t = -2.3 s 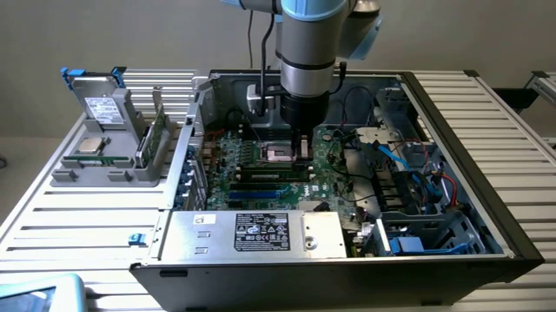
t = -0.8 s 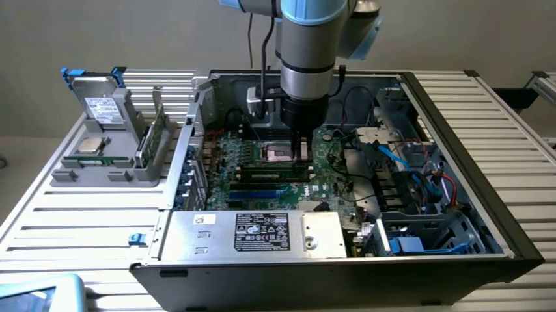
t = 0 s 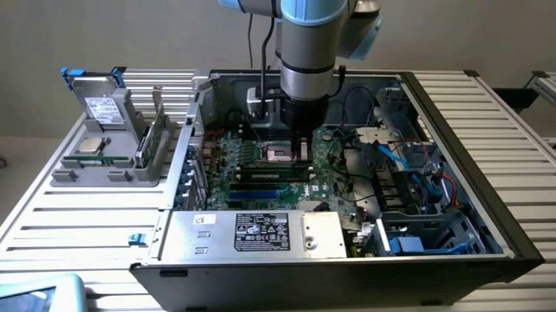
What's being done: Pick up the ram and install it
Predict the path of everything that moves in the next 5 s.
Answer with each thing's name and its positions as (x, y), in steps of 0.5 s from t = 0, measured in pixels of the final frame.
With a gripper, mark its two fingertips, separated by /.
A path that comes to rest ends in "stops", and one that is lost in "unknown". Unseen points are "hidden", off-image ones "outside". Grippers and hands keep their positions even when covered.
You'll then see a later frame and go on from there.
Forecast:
gripper: (297, 171)/(297, 171) (297, 171)/(297, 171) (297, 171)/(297, 172) (297, 172)/(297, 172) (296, 169)/(296, 169) (296, 169)/(296, 169) (291, 168)/(291, 169) (284, 168)/(284, 168) (279, 167)/(279, 167) (275, 167)/(275, 167) (272, 167)/(273, 167)

